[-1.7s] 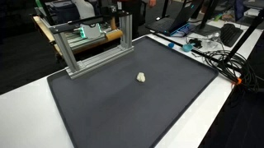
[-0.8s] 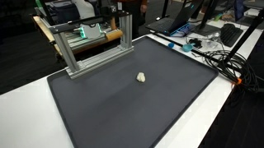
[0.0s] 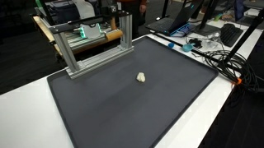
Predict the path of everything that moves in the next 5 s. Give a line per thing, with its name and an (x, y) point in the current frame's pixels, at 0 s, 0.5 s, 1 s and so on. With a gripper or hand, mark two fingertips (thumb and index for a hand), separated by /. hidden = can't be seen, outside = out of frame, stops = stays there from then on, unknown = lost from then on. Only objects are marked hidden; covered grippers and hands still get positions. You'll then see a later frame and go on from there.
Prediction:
gripper: outside outside (101, 4)/(117, 3) (102, 4)/(118, 3) (105, 9)/(119, 7) (106, 11)/(117, 10) (108, 11)/(116, 10) stops

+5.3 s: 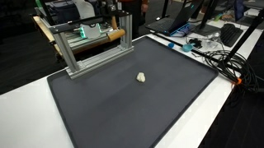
wooden roller: (116, 31) (116, 31) (115, 32) (117, 33) (121, 38) (128, 39) (135, 43) (143, 49) (142, 56) (140, 61) (142, 63)
human hand: (142, 9)/(144, 12) (142, 9)/(144, 12) (142, 9)/(143, 12) (141, 9)/(142, 12) (141, 8)/(142, 11) (152, 10)/(153, 13) outside outside outside (155, 13)/(156, 16) (155, 13)/(156, 16)
gripper: (107, 10)/(114, 8) (107, 10)/(114, 8) (107, 10)/(114, 9) (108, 10)/(116, 9) (114, 13)/(122, 12) (125, 13)/(133, 11) (129, 13)/(137, 12) (141, 22)/(149, 21) (139, 34)/(147, 33) (136, 41)/(145, 40) (139, 43)/(147, 42)

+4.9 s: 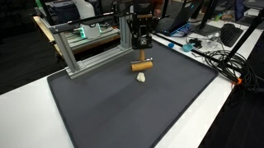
wooden roller: (142, 62) (142, 66) (139, 69) (139, 69) (139, 69) (139, 70) (139, 71) (139, 71) (140, 72) (140, 76) (140, 80)
gripper: (138, 42)/(147, 42) (138, 47)/(147, 46) (136, 50)/(144, 50) (136, 50)/(145, 49) (136, 50)/(145, 50) (135, 51)/(144, 51) (137, 51)/(146, 51) (137, 51)/(146, 51) (137, 52)/(146, 52) (138, 55)/(147, 55) (139, 59)/(148, 60)

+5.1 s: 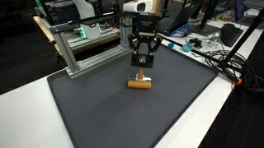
wooden roller: (140, 81) (140, 72) (140, 72) (140, 72) (140, 71) (138, 69) (138, 66) (145, 52) (149, 49) (147, 52) (139, 62)
gripper: (138, 59)/(147, 60) (136, 48)/(147, 48) (138, 50)/(147, 50) (138, 53)/(147, 53) (137, 52)/(145, 52) (136, 50)/(144, 50) (136, 47)/(144, 47) (138, 22)/(147, 20) (147, 22)/(153, 20) (145, 28)/(150, 25) (137, 41)/(139, 36)

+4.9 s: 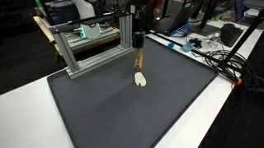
wooden roller: (139, 61) (138, 64) (140, 65) (138, 69) (136, 70) (137, 72) (138, 73) (139, 73) (140, 74) (139, 76) (140, 77)
gripper: (138, 39)/(140, 35) (138, 42)/(139, 38) (138, 45)/(136, 40) (136, 48)/(135, 43) (136, 50)/(135, 45) (138, 52)/(137, 47) (139, 53)/(137, 48) (138, 54)/(137, 49) (140, 55)/(140, 49) (138, 57)/(137, 52) (138, 58)/(138, 53)

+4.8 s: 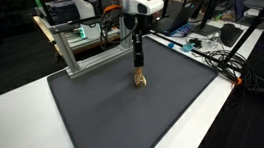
wooden roller: (139, 77) (141, 77) (143, 76) (143, 74) (138, 73) (141, 73) (142, 73) (139, 74) (131, 76) (123, 71) (122, 54)
gripper: (138, 58)/(137, 53) (139, 58)/(138, 53) (144, 57)/(142, 52) (145, 56)/(143, 51) (136, 51)/(135, 45) (142, 50)/(141, 45) (141, 54)/(141, 49) (140, 55)/(139, 50) (134, 57)/(133, 53) (126, 55)/(127, 50) (111, 12)/(116, 7)

